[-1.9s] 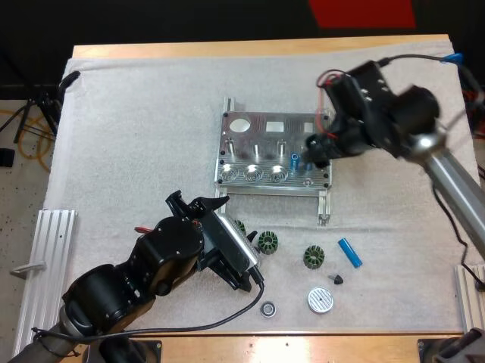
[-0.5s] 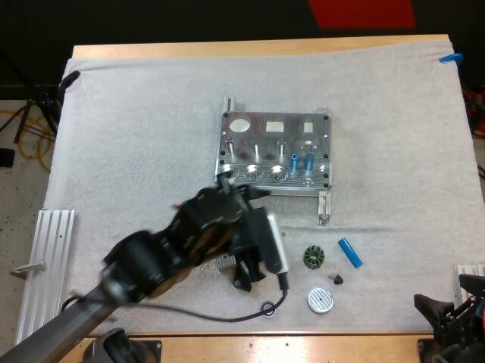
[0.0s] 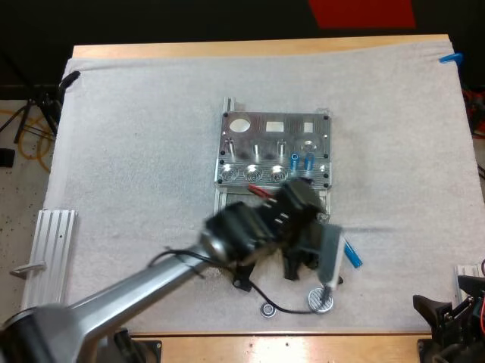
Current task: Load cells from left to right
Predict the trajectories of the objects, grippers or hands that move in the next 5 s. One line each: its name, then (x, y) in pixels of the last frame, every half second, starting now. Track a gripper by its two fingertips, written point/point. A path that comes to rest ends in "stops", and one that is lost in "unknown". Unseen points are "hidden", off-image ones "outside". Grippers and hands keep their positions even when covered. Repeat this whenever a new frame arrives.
robot's left gripper: (333, 210)/(333, 245) (363, 230)/(359, 258) (370, 232)/(366, 257) (363, 237)/(358, 261) (362, 250)/(358, 273) (354, 251)/(352, 273) (354, 253)/(353, 264) (367, 226)/(368, 238) (317, 188)/(320, 200) (280, 219)/(284, 233) (275, 227)/(279, 240)
robot's right gripper: (417, 303)/(457, 273) (413, 308)/(450, 276) (413, 308)/(450, 276) (408, 315)/(442, 281) (408, 317)/(441, 280) (408, 317)/(441, 280) (408, 317)/(441, 280) (402, 301)/(437, 269) (376, 262)/(411, 235) (336, 237)/(358, 220) (307, 238)/(317, 224)

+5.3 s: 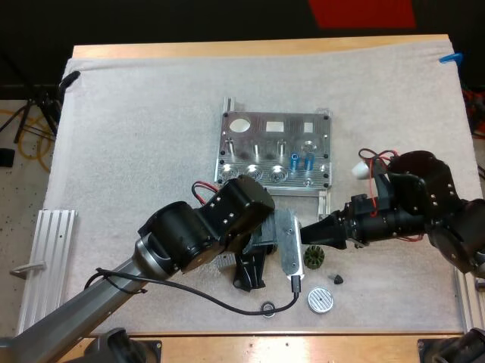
blue cylindrical battery cell: hidden hidden hidden hidden (311, 189) hidden hidden hidden (325, 155) (322, 160) (322, 162)
robot's left gripper: (282, 223)/(286, 236) (293, 224)/(297, 237) (299, 227)/(302, 240) (298, 225)/(303, 242) (268, 200)/(286, 239) (212, 192)/(241, 223) (218, 200)/(246, 230) stops
robot's right gripper: (302, 235)/(311, 222) (295, 229)/(305, 218) (298, 226)/(302, 221) (298, 225)/(302, 220) (305, 193)/(311, 188) (317, 167)/(326, 161) (318, 154)/(327, 148) (324, 157)/(332, 150) (326, 151)/(335, 145) (322, 155)/(330, 149) (322, 157)/(330, 152)

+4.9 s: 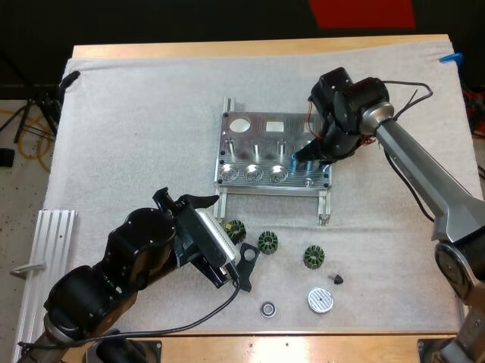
blue cylindrical battery cell: (323, 163) (321, 162) (324, 164) (328, 169) (333, 175) (336, 189) (330, 196) (330, 194) (327, 184) (329, 175) hidden
robot's right gripper: (323, 159)/(331, 153) (319, 157)/(327, 151) (323, 156)/(331, 150) (323, 169)/(331, 164) (325, 168)/(333, 162) (325, 194)/(333, 188) (324, 198)/(331, 192) (325, 194)/(333, 188) (322, 173)/(330, 167) (323, 147)/(331, 140) (319, 125)/(329, 120)

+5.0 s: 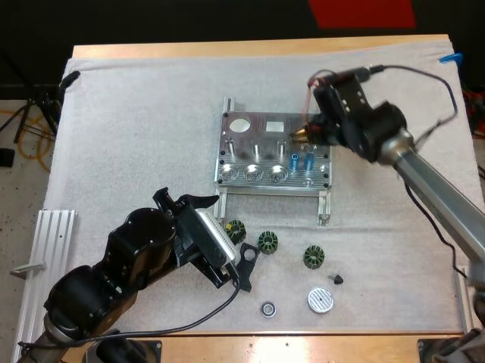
robot's left gripper: (220, 199)/(247, 230) (220, 199)/(247, 230) (220, 199)/(247, 230) (220, 199)/(247, 230) (220, 199)/(247, 230) (220, 199)/(247, 230) (220, 199)/(247, 230) (220, 199)/(247, 230) (220, 199)/(247, 230) (169, 153)/(204, 171) (103, 148)/(147, 162)
robot's right gripper: (319, 125)/(329, 120) (321, 149)/(330, 143) (321, 152)/(330, 147) (322, 155)/(331, 149) (323, 152)/(332, 147) (322, 154)/(331, 149) (321, 157)/(330, 152) (310, 151)/(336, 138) (311, 138)/(339, 123) (353, 127)/(385, 110) (438, 130)/(481, 116)

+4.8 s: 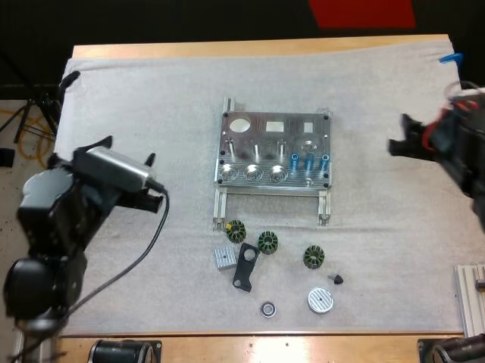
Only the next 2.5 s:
robot's left gripper: (115, 137)/(156, 149) (92, 183)/(138, 197) (75, 273)/(124, 288) (85, 299)/(129, 311) (97, 265)/(139, 274) (112, 256)/(150, 264)
robot's right gripper: (405, 122)/(443, 107) (459, 162)/outside (483, 237)/outside outside (478, 256)/outside (457, 255)/outside

